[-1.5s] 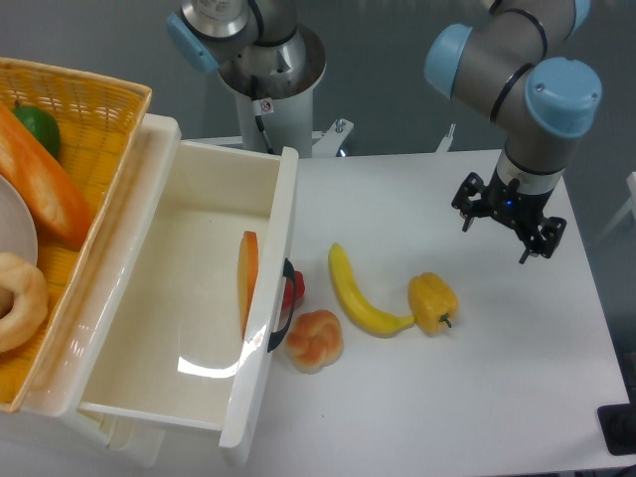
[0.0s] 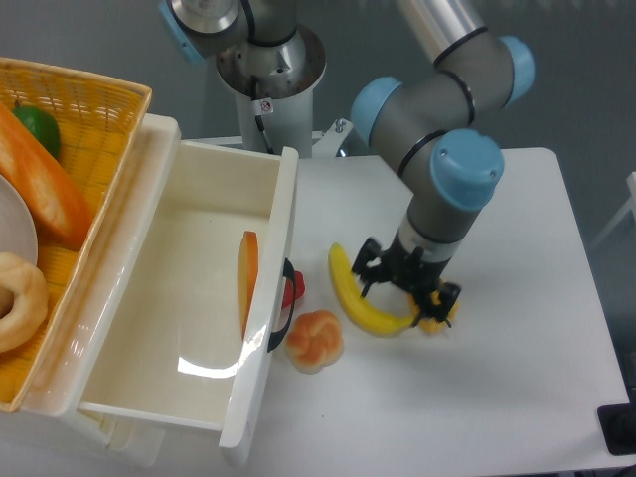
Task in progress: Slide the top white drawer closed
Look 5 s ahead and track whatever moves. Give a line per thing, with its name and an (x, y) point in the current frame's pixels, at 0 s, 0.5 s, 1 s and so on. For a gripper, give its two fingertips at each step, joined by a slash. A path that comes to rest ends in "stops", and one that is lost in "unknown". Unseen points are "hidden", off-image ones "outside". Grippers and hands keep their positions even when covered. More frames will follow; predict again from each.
white drawer with black handle: (191, 296) (191, 296) (189, 296) (180, 293) (158, 289) (133, 285) (110, 282) (90, 279) stops
orange-crusted bread slice: (248, 282) (248, 282) (247, 281) (240, 277) (219, 272) hidden hidden hidden hidden hidden hidden
gripper: (417, 319)/(369, 292) (327, 328)/(314, 321) (298, 330)/(290, 326) (290, 320)/(282, 316) (265, 312)/(257, 308) (233, 313)/(225, 308) (195, 309)/(187, 305) (181, 307)/(172, 302) (231, 332)/(176, 300) (347, 325)/(288, 297) (472, 281)/(414, 258)

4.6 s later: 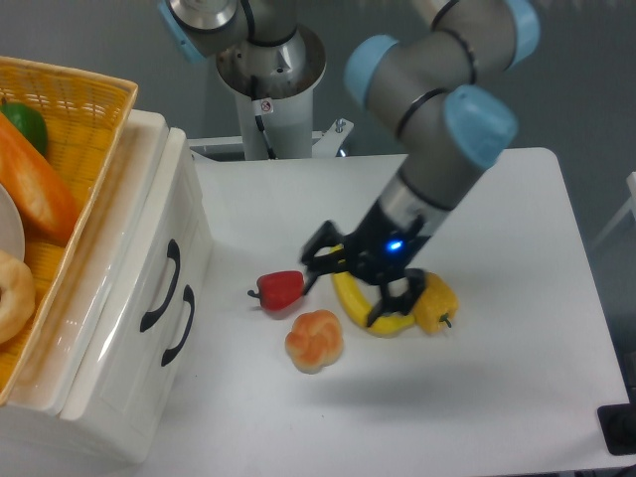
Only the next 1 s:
gripper: (363, 323)/(305, 294) (485, 274)/(426, 252) (538, 237)/(485, 210)

